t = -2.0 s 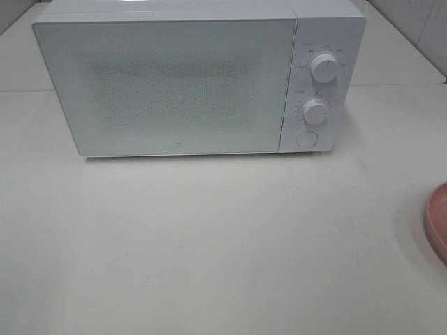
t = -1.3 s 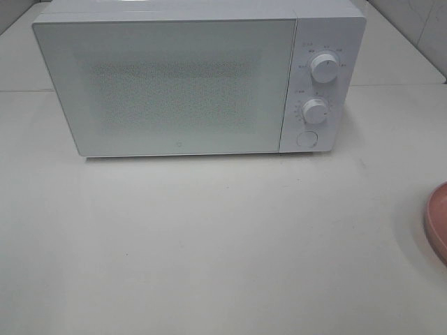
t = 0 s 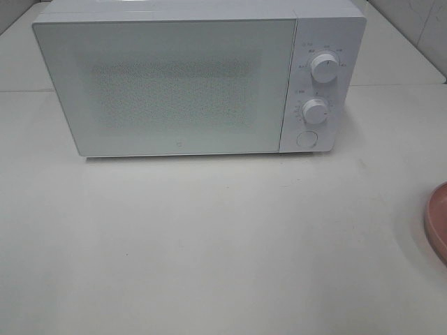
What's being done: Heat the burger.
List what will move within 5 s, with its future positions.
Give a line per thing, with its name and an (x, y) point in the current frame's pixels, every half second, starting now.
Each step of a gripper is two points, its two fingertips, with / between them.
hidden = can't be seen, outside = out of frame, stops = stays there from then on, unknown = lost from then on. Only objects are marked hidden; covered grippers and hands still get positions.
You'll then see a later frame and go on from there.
black robot gripper: outside outside (430, 56)/(434, 53) (375, 90)/(381, 87) (338, 111)/(344, 108) (325, 136)/(330, 134) (323, 135)/(328, 133) (340, 150)/(342, 147) (332, 163)/(333, 159) (326, 171)/(326, 167) (321, 166)/(321, 161)

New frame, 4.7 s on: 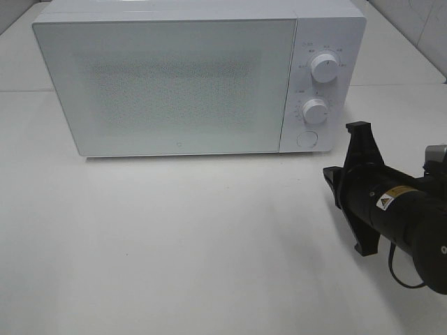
white microwave door: (172, 89) (172, 89) (172, 89) (172, 89) (172, 89) (172, 89) (160, 107) (147, 125) (127, 143) (105, 154) (102, 156)
black robot gripper: (325, 173)/(325, 169) (318, 161)/(318, 156) (312, 148)/(312, 144) (307, 143)/(307, 139) (305, 141)/(305, 137) (303, 139)/(303, 135) (301, 139)/(301, 135) stops

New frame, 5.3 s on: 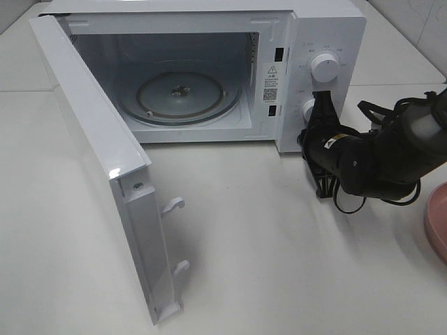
black robot gripper: (300, 140)/(300, 136) (305, 141)/(306, 137) (311, 141)/(312, 138) (331, 163)/(343, 161) (361, 199)/(389, 198) (430, 200)/(446, 195) (446, 202)/(446, 199) (446, 213)/(446, 206) (427, 218)/(446, 206) (417, 238)/(446, 218) (412, 250)/(446, 226)

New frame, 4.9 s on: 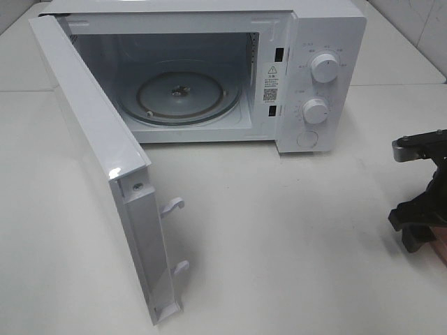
pink plate: (446, 225) (446, 225) (446, 224) hidden hidden hidden hidden hidden (446, 213) (446, 221) (446, 229)
black robot gripper: (411, 249)/(446, 225) (416, 252)/(446, 230) (428, 252)/(446, 235) (439, 256)/(446, 243) (443, 262)/(446, 248) (446, 253)/(446, 240) (446, 249)/(446, 236) (446, 251)/(446, 238) (446, 269)/(446, 253) (446, 269)/(446, 251) (446, 255)/(446, 236)

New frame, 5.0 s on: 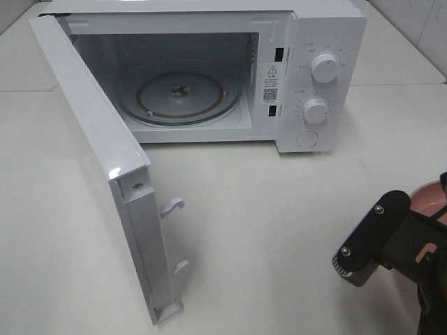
pink plate: (446, 229) (421, 215) (395, 202) (361, 191) (312, 183) (279, 174) (271, 167) (264, 182) (236, 172) (236, 155) (223, 137)
burger with lettuce: hidden hidden hidden (371, 157) (311, 144) (270, 131) (260, 124) (249, 143) (224, 130) (227, 116) (217, 100)
black robot gripper: (446, 255)/(446, 236) (434, 231)/(434, 211) (420, 206)/(421, 186) (394, 187)/(394, 167) (347, 175)/(345, 157) (316, 162)/(313, 146) (314, 149)/(311, 133) (311, 160)/(307, 145) (291, 143)/(288, 129) (288, 126)/(284, 112) (273, 108)/(270, 94)

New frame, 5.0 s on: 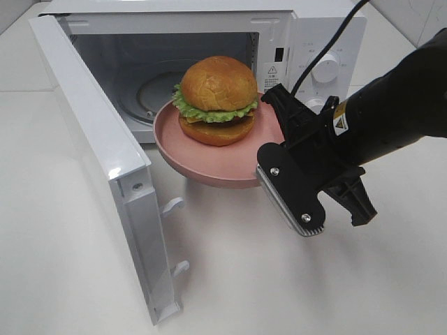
pink plate: (223, 137) (202, 137) (188, 123) (189, 117) (179, 103) (181, 92) (184, 97) (182, 98) (180, 97) stops
burger with lettuce: (217, 100) (196, 102) (186, 88) (189, 89) (181, 75) (183, 66) (185, 70) (183, 71) stops
black robot gripper: (273, 108)/(270, 94) (242, 106)/(239, 93) (228, 93)/(225, 80) (219, 89)/(217, 76) (208, 76)/(205, 64) (205, 64)/(202, 52) (204, 70)/(201, 58) (200, 72)/(198, 60) (199, 75)/(197, 54) (200, 79)/(198, 46) (208, 86)/(206, 40)

